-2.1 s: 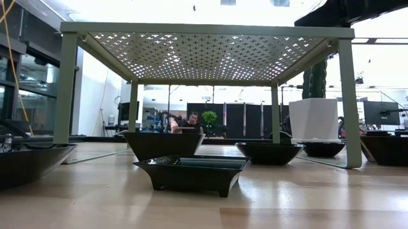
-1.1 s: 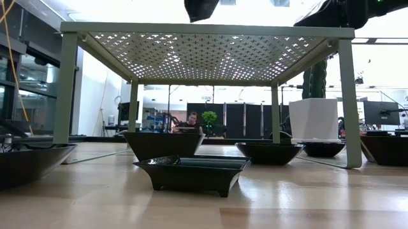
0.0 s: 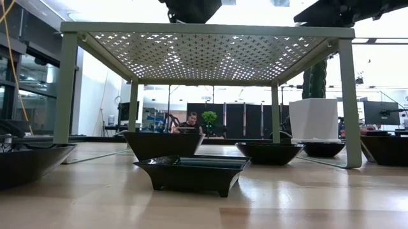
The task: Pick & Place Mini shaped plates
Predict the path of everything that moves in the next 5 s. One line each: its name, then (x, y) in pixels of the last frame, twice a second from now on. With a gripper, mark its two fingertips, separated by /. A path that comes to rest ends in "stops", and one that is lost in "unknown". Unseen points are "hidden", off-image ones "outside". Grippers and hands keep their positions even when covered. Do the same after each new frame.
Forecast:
small black plate: (199, 9) (205, 14) (204, 23) (203, 27) hidden hidden hidden hidden hidden hidden hidden
robot's left gripper: (204, 2)/(204, 2) (208, 14)/(208, 14) (203, 19)/(203, 19) (199, 24)/(199, 24) (199, 26)/(199, 23) (201, 26)/(201, 20) (201, 25)/(201, 17) (203, 23)/(197, 14) (204, 24)/(197, 19) (203, 21)/(196, 15) (176, 5)/outside
robot's right gripper: (294, 20)/(294, 30) (295, 26)/(295, 35) (292, 38)/(292, 45) (291, 39)/(291, 46) (291, 39)/(291, 46) (291, 39)/(291, 47) (291, 39)/(291, 47) (291, 40)/(291, 47) (292, 43)/(292, 49) stops

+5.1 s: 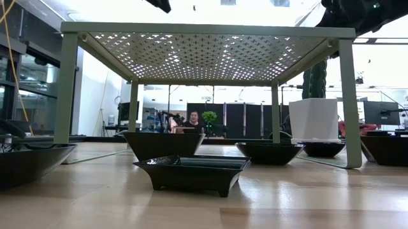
shallow rounded black plate: (322, 149) (322, 149) (322, 149) (322, 149) (322, 149) (322, 149) (322, 149) (324, 149) (328, 149) (334, 146) (340, 131)
robot's left gripper: outside outside (116, 11)/(106, 8) (89, 33)/(76, 29) (84, 51)/(70, 49) (83, 60)/(69, 58) (80, 66)/(66, 65) (79, 70)/(64, 70) stops
robot's right gripper: (294, 46)/(294, 52) (296, 57)/(299, 64) (310, 70)/(317, 78) (318, 107)/(327, 112) (335, 130)/(346, 132) (337, 136)/(349, 137) (336, 147)/(351, 149) (337, 147)/(349, 149) (342, 148)/(345, 148) (340, 141)/(340, 141) (353, 126)/(353, 126)

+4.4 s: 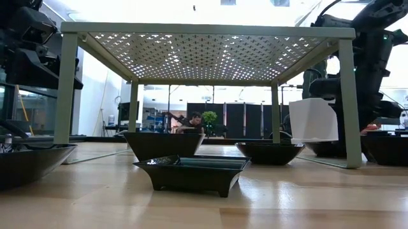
shallow rounded black plate: (332, 149) (339, 134) (346, 119) (340, 98) (314, 69) (288, 39) (271, 22) (267, 24) (263, 26) hidden hidden
robot's left gripper: (80, 71)/(67, 70) (80, 71)/(67, 70) (83, 70)/(71, 70) (84, 71)/(73, 71) (85, 71)/(74, 71) (86, 71)/(75, 71) (86, 72)/(77, 71) (84, 82)/(77, 83) (82, 84)/(75, 85) stops
robot's right gripper: (342, 145)/(342, 145) (351, 129)/(351, 129) (353, 115)/(353, 115) (350, 96)/(350, 96) (320, 58)/(320, 58) (293, 41)/(293, 41) (278, 35)/(278, 35) (273, 31)/(273, 31) (289, 40)/(289, 40) (284, 37)/(284, 37) (286, 38)/(286, 38)

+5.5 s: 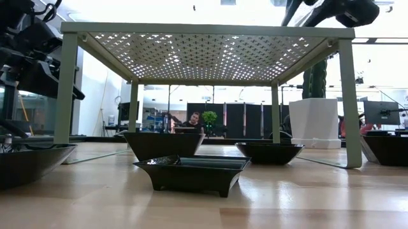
robot's right gripper: (282, 33)/(293, 41) (330, 35)/(340, 40) (349, 56)/(349, 58) (387, 119)/(384, 122) (381, 130)/(378, 133) (385, 128)/(379, 133) (387, 140)/(384, 144) (388, 140)/(384, 143) (383, 141)/(380, 143) outside/(405, 160) (407, 142)/(403, 144)

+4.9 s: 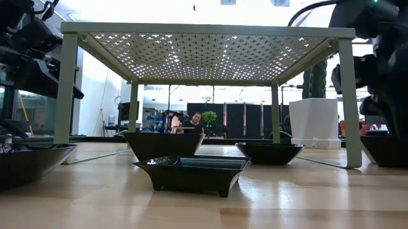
deep square black plate: (392, 151) (393, 151) (393, 151) (393, 151) (393, 151) (393, 151) (397, 152) (393, 94) (365, 11) hidden (218, 1)
robot's right gripper: (407, 148)/(403, 150) outside outside outside outside outside outside outside (378, 23)/(378, 23) outside outside

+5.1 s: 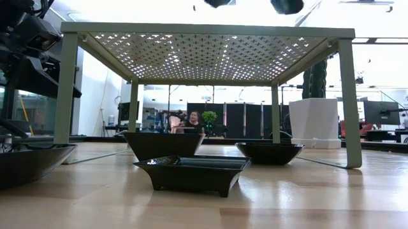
deep square black plate: (218, 1) (202, 8) (201, 14) (206, 15) (207, 16) hidden hidden hidden hidden hidden hidden
robot's right gripper: outside (220, 16)/(220, 16) (224, 23)/(224, 23) (226, 23)/(226, 23) (230, 26)/(230, 26) (228, 23)/(232, 27) (275, 10)/(277, 13) (353, 18)/(354, 20) outside outside outside

